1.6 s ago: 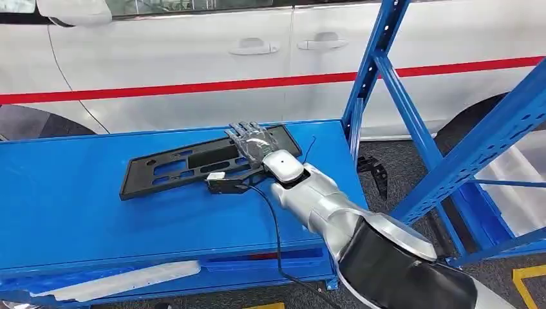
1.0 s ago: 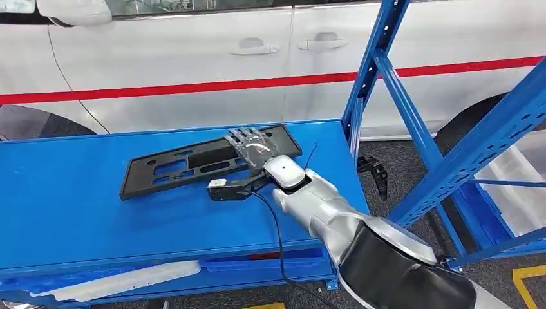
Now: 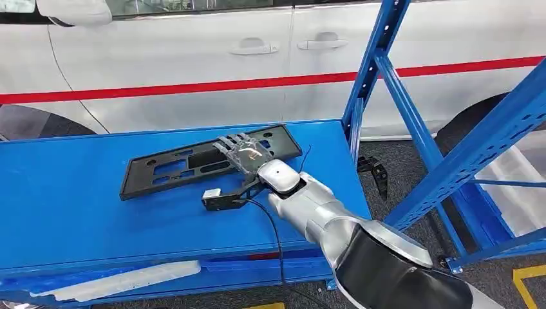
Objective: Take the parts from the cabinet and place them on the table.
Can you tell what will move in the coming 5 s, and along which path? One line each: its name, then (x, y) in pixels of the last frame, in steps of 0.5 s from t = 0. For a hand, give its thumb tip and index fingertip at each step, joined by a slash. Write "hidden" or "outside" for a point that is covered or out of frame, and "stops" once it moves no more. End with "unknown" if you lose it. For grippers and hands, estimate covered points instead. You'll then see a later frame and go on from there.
black plastic license plate bracket: (210, 160) (210, 160) (210, 160) (210, 160) (220, 166) (221, 167) (223, 168) stops
right robot hand: (232, 166)/(213, 144) (239, 167)/(222, 146) (244, 168)/(229, 148) (245, 170)/(229, 149) (244, 172)/(237, 160) (244, 173)/(237, 162) (244, 174)/(237, 164) (244, 175)/(236, 165) (243, 174)/(235, 165) (241, 174)/(234, 165) (241, 178)/(232, 168)

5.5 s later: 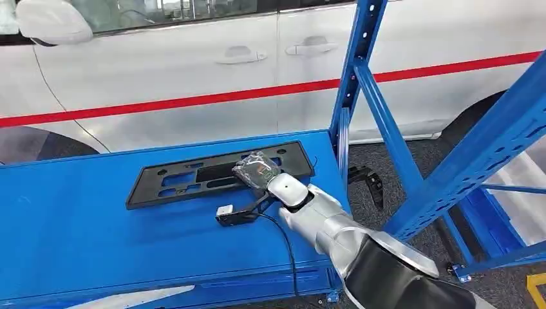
black plastic license plate bracket: (221, 173) (222, 173) (222, 170) (219, 161) (206, 150) (194, 139) (178, 141) (171, 148) (179, 163) (194, 190) (212, 206)
right robot hand: (241, 179)/(233, 169) (241, 179)/(233, 168) (241, 176)/(233, 166) (238, 168)/(230, 157) (230, 157)/(221, 145) (223, 146)/(212, 133) (212, 146)/(200, 132) (206, 152)/(196, 139) (216, 167)/(206, 155) (235, 197)/(225, 186) (249, 218)/(240, 206)

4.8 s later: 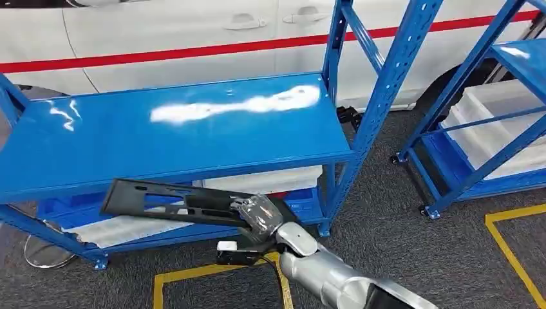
black plastic license plate bracket: (198, 206) (232, 207) (281, 104) (309, 52) (305, 38) (303, 51) (303, 56) (318, 90) (319, 110) (335, 121) (329, 114)
right robot hand: (241, 218)/(231, 206) (261, 218)/(253, 206) (312, 111)/(302, 99) (341, 61)/(331, 48) (339, 51)/(328, 36) (334, 60)/(323, 46) (332, 64)/(322, 49) (349, 97)/(340, 84) (349, 122)/(340, 109) (365, 137)/(356, 124) (364, 127)/(354, 114)

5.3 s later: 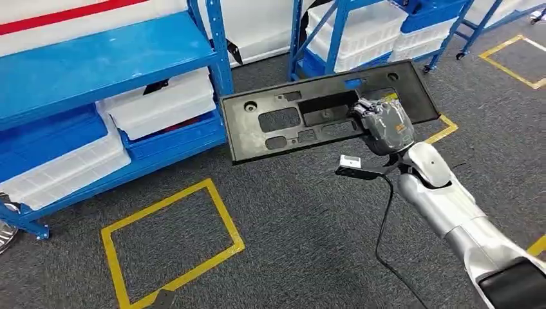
black plastic license plate bracket: (326, 109) (333, 107) (346, 99) (358, 113) (371, 133) (363, 133) (337, 144) (307, 172) (291, 192) (303, 191) (330, 171)
right robot hand: (363, 121)/(352, 108) (367, 120)/(357, 106) (377, 113)/(367, 99) (391, 126)/(382, 113) (404, 147)/(396, 133) (395, 147)/(387, 133) (367, 157)/(359, 144) (335, 182)/(328, 171) (319, 199)/(311, 189) (329, 199)/(322, 188) (354, 182)/(346, 170)

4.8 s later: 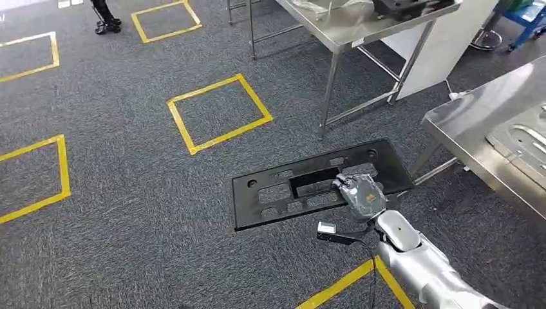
black plastic license plate bracket: (317, 184) (351, 151) (407, 73) (408, 86) (364, 137) (351, 146) (399, 70) (387, 64) (366, 125) (351, 161) (346, 164)
right robot hand: (341, 193)/(334, 182) (373, 165)/(364, 153) (427, 88)/(418, 73) (427, 103)/(419, 88) (384, 150)/(376, 138) (369, 156)/(362, 145) (415, 82)/(407, 68) (407, 74)/(398, 61) (387, 133)/(379, 121) (372, 169)/(365, 157) (368, 172)/(361, 161)

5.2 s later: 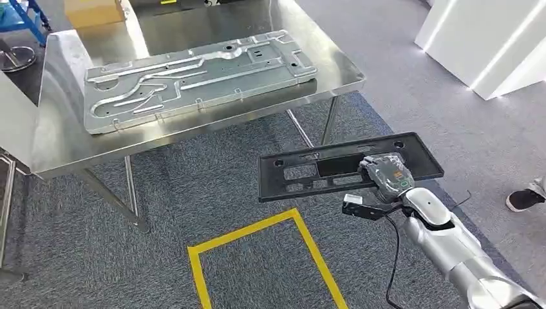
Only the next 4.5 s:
black plastic license plate bracket: (345, 166) (339, 166) (339, 168) (339, 170) (335, 166) (342, 161) (375, 112) (386, 70) (376, 98) (346, 151)
right robot hand: (368, 174)/(360, 163) (362, 173)/(354, 162) (362, 176)/(354, 165) (362, 177)/(354, 166) (359, 172)/(352, 161) (366, 168)/(358, 157) (397, 118)/(388, 107) (408, 74)/(398, 62) (401, 104)/(392, 93) (370, 160)/(362, 150)

